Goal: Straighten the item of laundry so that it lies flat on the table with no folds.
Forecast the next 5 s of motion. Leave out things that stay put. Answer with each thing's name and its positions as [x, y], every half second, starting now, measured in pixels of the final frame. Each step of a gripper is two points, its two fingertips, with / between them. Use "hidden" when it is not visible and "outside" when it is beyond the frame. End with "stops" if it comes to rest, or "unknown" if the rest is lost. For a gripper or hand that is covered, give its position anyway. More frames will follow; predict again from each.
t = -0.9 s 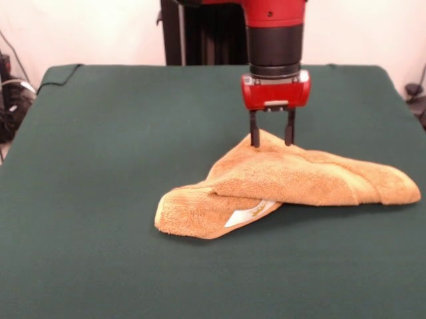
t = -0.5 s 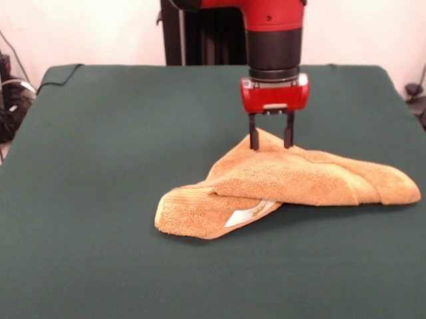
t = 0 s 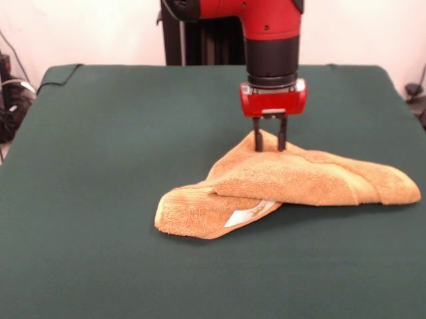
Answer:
gripper: [286, 150]/[262, 151] [275, 152]/[275, 152] [275, 152]/[275, 152] [273, 152]/[273, 152] [285, 151]/[260, 151] [283, 151]/[259, 152] [287, 161]/[263, 161] [287, 163]/[263, 164] [272, 166]/[272, 166] stops

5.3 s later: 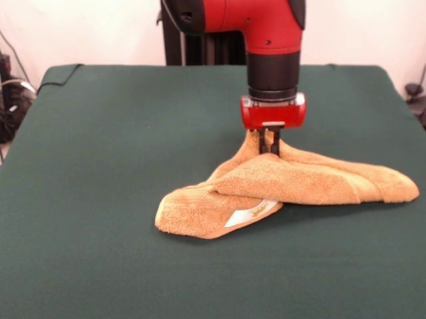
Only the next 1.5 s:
orange towel: [276, 184] [276, 182] [275, 178] [274, 175]
gripper: [273, 163]/[273, 163] [273, 161]/[273, 161] [270, 156]/[270, 156] [265, 144]/[265, 144]

